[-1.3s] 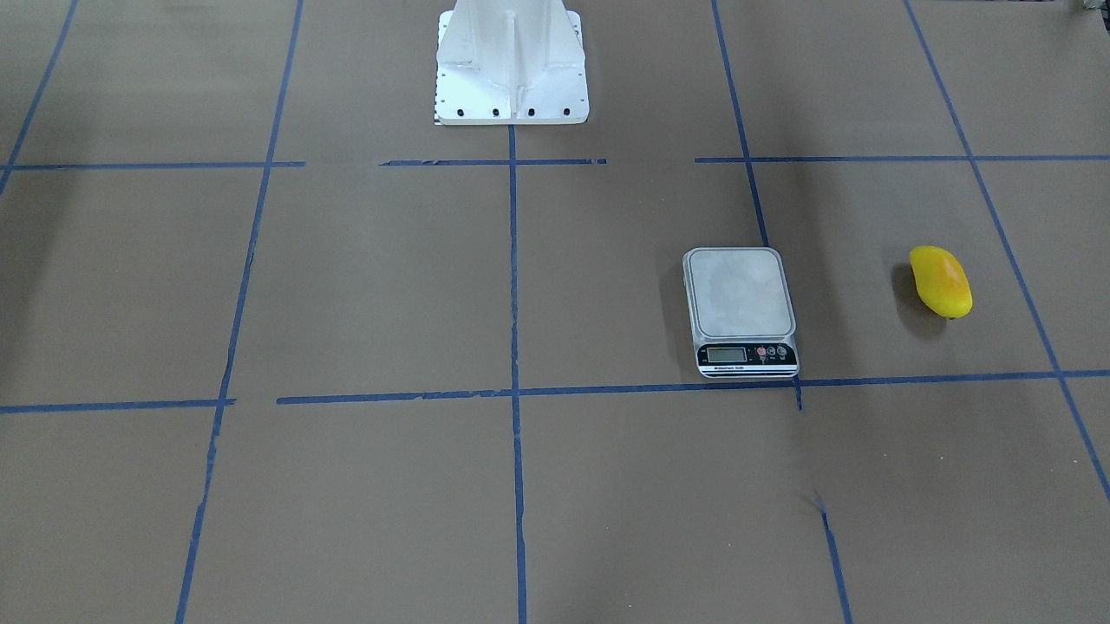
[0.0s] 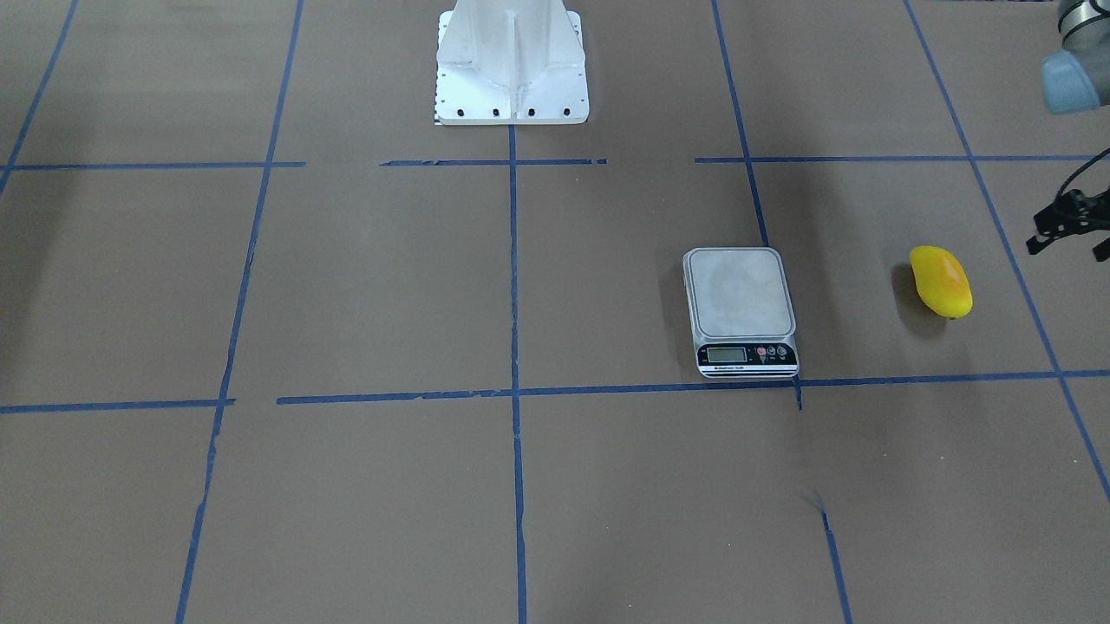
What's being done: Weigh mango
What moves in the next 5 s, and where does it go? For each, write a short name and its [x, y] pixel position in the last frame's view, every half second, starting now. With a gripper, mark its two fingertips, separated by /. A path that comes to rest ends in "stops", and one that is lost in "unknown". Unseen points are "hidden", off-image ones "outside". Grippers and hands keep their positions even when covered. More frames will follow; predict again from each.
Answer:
yellow mango: [940, 281] [940, 281] [937, 279] [932, 276] [856, 275] [775, 274] [760, 294] stops
robot's left gripper: [1058, 270]/[997, 262] [1005, 291]/[948, 285] [982, 296]/[930, 292] [945, 288]/[909, 284] [843, 276]/[808, 267] [751, 284]/[714, 273] [778, 313]/[739, 306] [773, 314]/[734, 307] [785, 299]/[727, 287] [951, 291]/[884, 280] outside/[1108, 241]

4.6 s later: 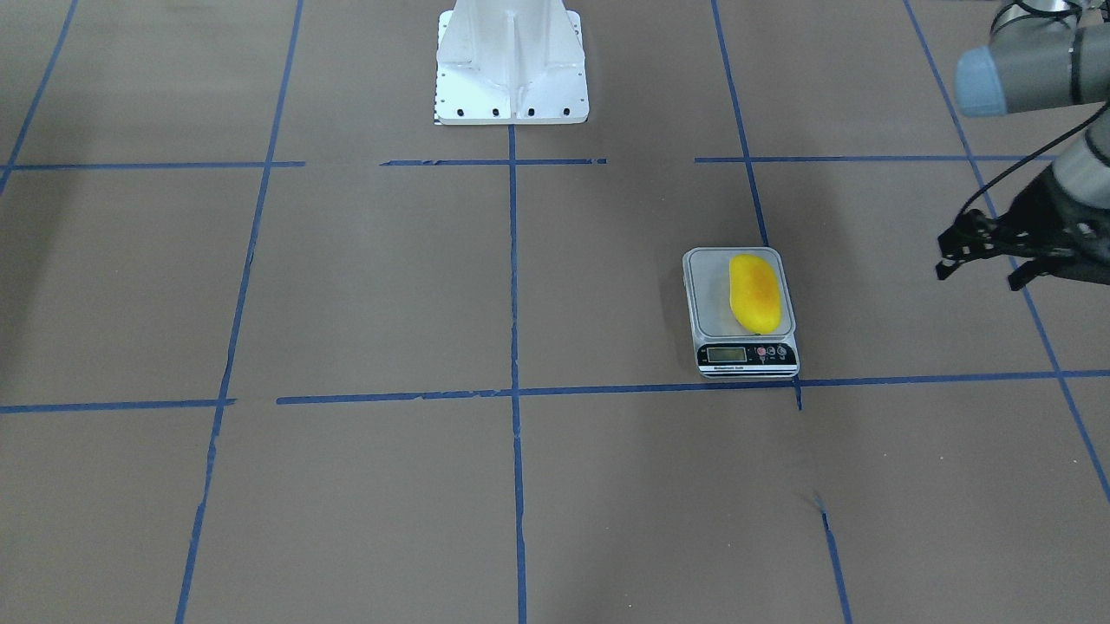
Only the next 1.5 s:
robot's left gripper: [1008, 288]/[939, 277] outside outside outside

